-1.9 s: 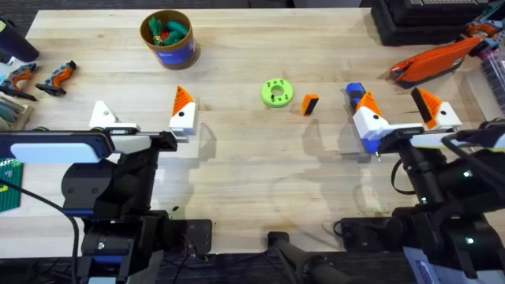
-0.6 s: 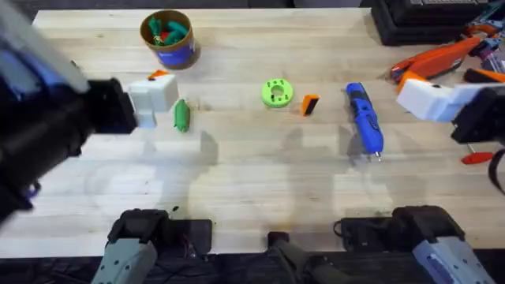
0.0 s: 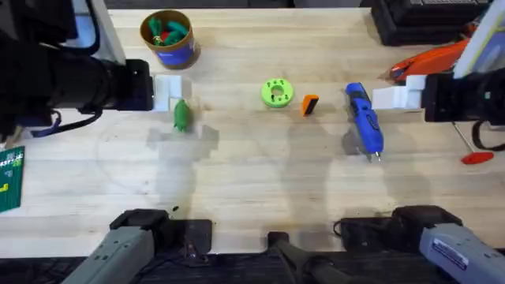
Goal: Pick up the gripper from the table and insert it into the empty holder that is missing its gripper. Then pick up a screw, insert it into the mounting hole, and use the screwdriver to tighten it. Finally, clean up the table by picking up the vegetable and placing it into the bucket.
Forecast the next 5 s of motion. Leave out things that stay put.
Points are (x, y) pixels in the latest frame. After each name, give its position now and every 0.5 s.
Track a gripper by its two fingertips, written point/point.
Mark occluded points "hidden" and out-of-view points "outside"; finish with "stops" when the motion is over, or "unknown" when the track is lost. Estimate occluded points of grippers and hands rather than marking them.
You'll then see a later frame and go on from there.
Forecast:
left gripper: (91, 88)/(174, 85) (103, 87)/(188, 85) (134, 95)/(202, 107) (145, 107)/(202, 116) (161, 112)/(190, 118) (167, 105)/(181, 113) (149, 83)/(168, 90) (107, 69)/(126, 71) (92, 64)/(155, 63) (83, 60)/(172, 57) (80, 59)/(169, 56)

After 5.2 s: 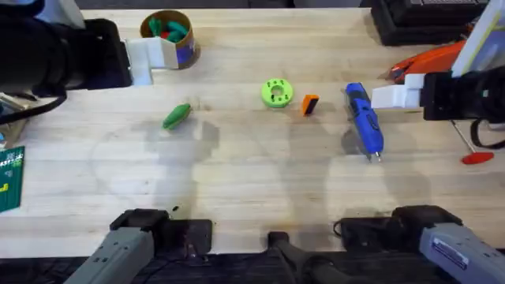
left gripper: (77, 58)/(167, 55) (59, 58)/(158, 43) (58, 65)/(162, 48) (83, 75)/(179, 62) (112, 74)/(203, 79) (165, 82)/(242, 120) (196, 101)/(257, 151) (211, 116)/(261, 171) (214, 118)/(262, 177) stops

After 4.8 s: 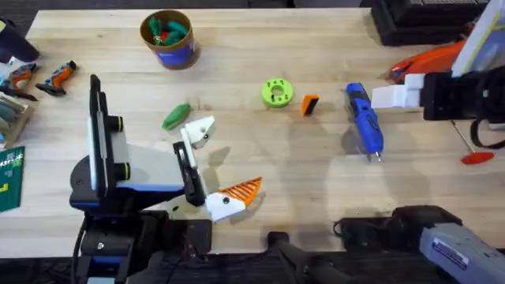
orange gripper finger with black pad: (309, 105) (309, 105) (309, 105) (309, 105) (309, 105) (309, 105) (309, 105) (309, 105) (309, 105) (308, 104) (314, 92)
right gripper: (379, 96)/(442, 96) (379, 96)/(442, 96) (377, 95)/(440, 95) (350, 92)/(406, 97) (304, 90)/(353, 93) (295, 97)/(342, 97) (291, 105)/(335, 102) (291, 105)/(333, 101) (294, 104)/(327, 102) (302, 103)/(318, 103) (312, 92)/(322, 92)

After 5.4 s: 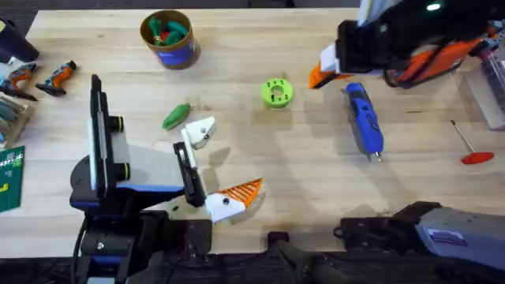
orange gripper finger with black pad: (322, 76) (310, 58) (270, 68) (264, 96) (255, 110) (246, 124) (235, 133) (231, 136) (228, 136) (224, 135) (220, 134)
right gripper: (322, 77)/(331, 79) (306, 54)/(315, 63) (273, 68)/(279, 77) (271, 95)/(276, 103) (262, 108)/(267, 115) (253, 120)/(259, 127) (243, 128)/(249, 136) (239, 130)/(245, 138) (236, 130)/(241, 139) (232, 130)/(237, 139) (228, 128)/(233, 138)

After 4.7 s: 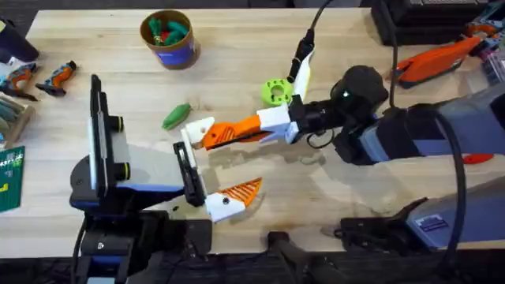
right gripper: (230, 129)/(235, 139) (226, 127)/(232, 138) (220, 124)/(225, 135) (217, 122)/(225, 134) (217, 120)/(228, 135) (226, 116)/(238, 135) (256, 90)/(273, 109) (283, 78)/(314, 74) (275, 91)/(306, 71) (269, 97)/(298, 76) (267, 100)/(294, 82)

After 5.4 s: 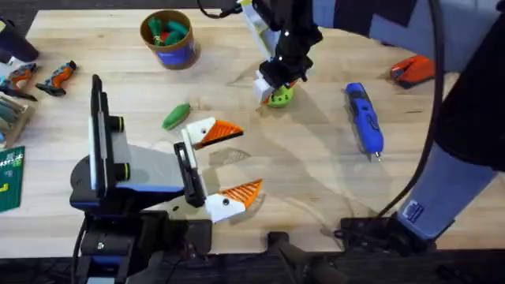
small black screw: (273, 98) (273, 98) (273, 98) (273, 99) (274, 99) (275, 99) (274, 97) (281, 55) (283, 58) hidden hidden
right gripper: (265, 103)/(290, 87) (264, 105)/(286, 89) (266, 104)/(283, 92) (269, 102)/(280, 95) (272, 100)/(277, 96) (273, 99)/(277, 96) (272, 96)/(276, 94) (281, 55)/(285, 53) (283, 56)/(287, 55) (252, 84)/(256, 83) (226, 106)/(231, 105)

